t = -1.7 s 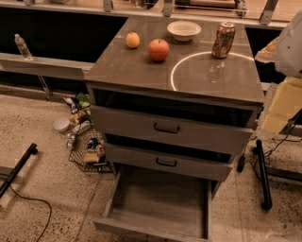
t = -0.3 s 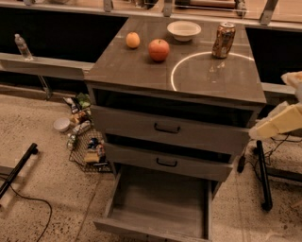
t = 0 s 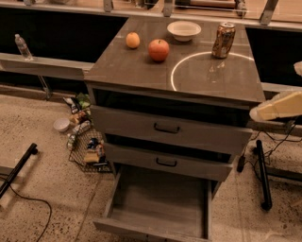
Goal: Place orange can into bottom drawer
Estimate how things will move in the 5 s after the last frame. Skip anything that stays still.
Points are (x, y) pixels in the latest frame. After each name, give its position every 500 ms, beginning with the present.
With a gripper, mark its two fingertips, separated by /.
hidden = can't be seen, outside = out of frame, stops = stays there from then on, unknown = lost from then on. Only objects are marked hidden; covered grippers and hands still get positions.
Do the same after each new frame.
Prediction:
robot gripper with cream fingers: (251, 114)/(294, 66) (232, 83)/(277, 53) (222, 65)/(267, 45) (218, 57)/(263, 42) (215, 63)/(260, 46) (210, 67)/(254, 49) (208, 62)/(251, 45) (207, 54)/(248, 41) (206, 46)/(246, 35) (209, 43)/(241, 33) (212, 40)/(235, 31)

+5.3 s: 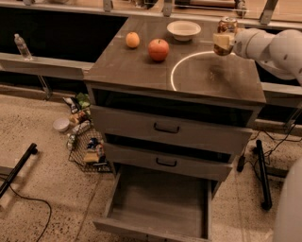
orange can: (226, 36) (229, 42) (227, 46) (226, 47) (224, 56) (220, 81) (209, 128) (201, 132) (182, 151) (153, 160) (141, 169)
robot gripper with cream fingers: (214, 38)/(231, 30) (216, 43)/(232, 35) (214, 47)/(231, 39) (213, 48)/(229, 39) (209, 56)/(226, 48) (204, 82)/(222, 71) (193, 134)/(214, 117) (185, 136)/(207, 121) (168, 155)/(188, 141) (141, 167)/(158, 149) (131, 177)/(146, 158)

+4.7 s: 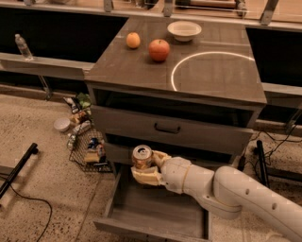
orange can: (143, 164) (140, 172) (138, 180) (137, 189) (143, 195) (148, 198) (151, 200) (152, 199) (153, 197) (145, 202) (129, 205)
robot gripper with cream fingers: (132, 171)/(148, 152) (131, 179)/(144, 161) (129, 188)/(140, 169) (130, 198)/(138, 178) (137, 203)/(144, 185) (142, 206)/(149, 189) (145, 207)/(152, 191) (146, 206)/(154, 191) (147, 203)/(155, 189) (146, 209)/(160, 184) (153, 205)/(163, 185)

